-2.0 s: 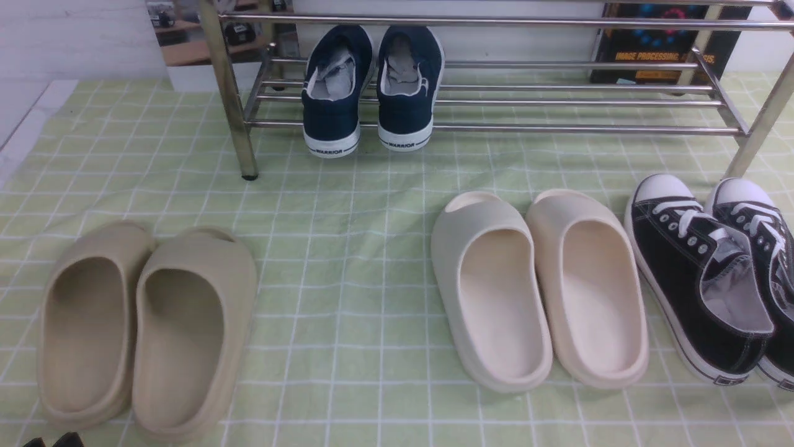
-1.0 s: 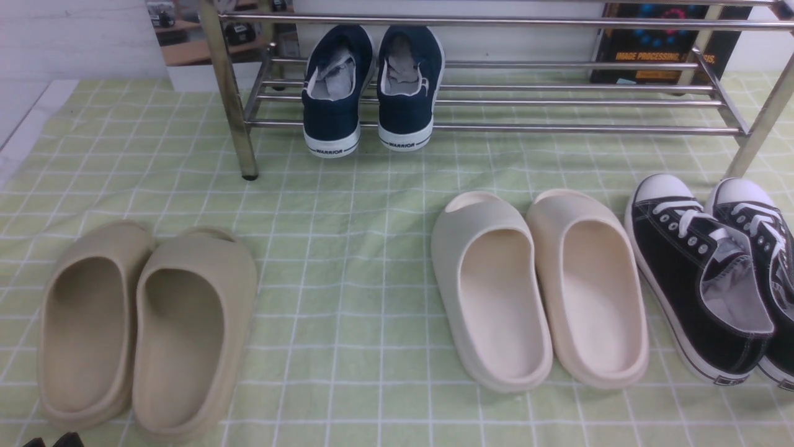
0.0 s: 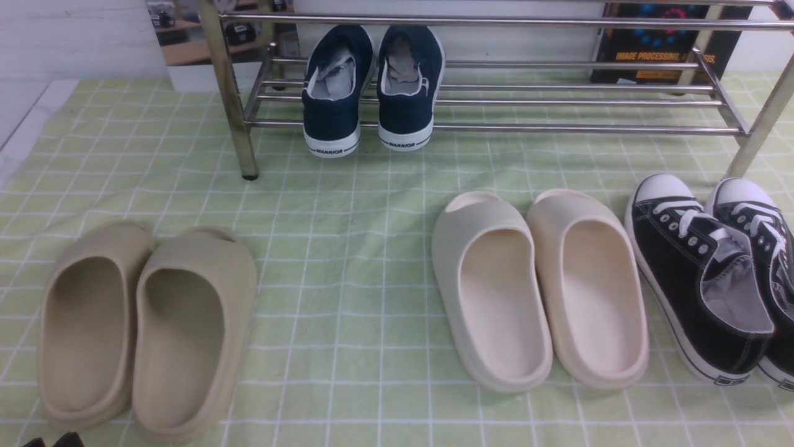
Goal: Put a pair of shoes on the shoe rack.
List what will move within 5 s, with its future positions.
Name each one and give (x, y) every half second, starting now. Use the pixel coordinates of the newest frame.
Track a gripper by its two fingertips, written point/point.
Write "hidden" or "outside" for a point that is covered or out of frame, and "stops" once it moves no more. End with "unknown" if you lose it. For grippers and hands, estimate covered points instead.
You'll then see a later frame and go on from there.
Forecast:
black canvas sneaker: (698, 279) (698, 279) (702, 280) (707, 282) (725, 252) (674, 139) (613, 99) (599, 98) stops
robot's right gripper: outside outside (754, 305)/(766, 301) (677, 333)/(711, 323) (720, 294)/(722, 294) (662, 176)/(664, 175) (604, 124)/(606, 124) (587, 122)/(594, 120) (608, 80)/(655, 64) (646, 174)/(646, 174) (635, 151)/(635, 151)

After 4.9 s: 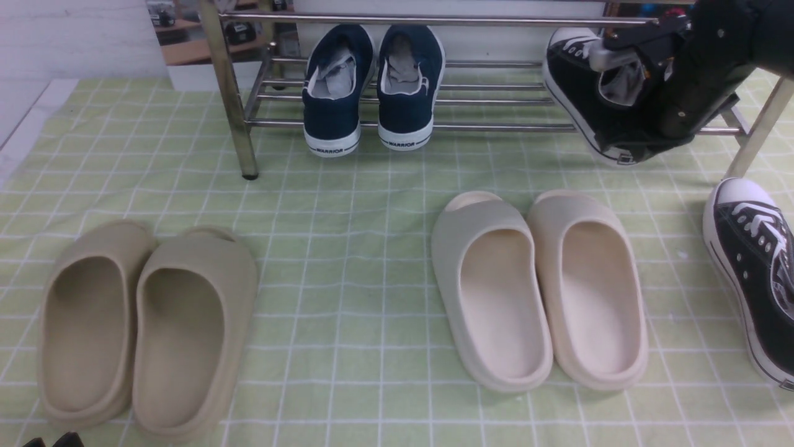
black canvas sneaker: (768, 281) (768, 281) (768, 281) (768, 281) (762, 231) (752, 148) (695, 103) (680, 83) stops
robot's right gripper: (632, 156)/(632, 156) (654, 153)/(691, 142) (730, 269)/(790, 257) (749, 327)/(780, 324) (783, 305)/(785, 304) (758, 164)/(760, 164) (695, 123)/(697, 122) (679, 109)/(681, 108) (674, 102)/(695, 91) (737, 62)/(761, 55) outside

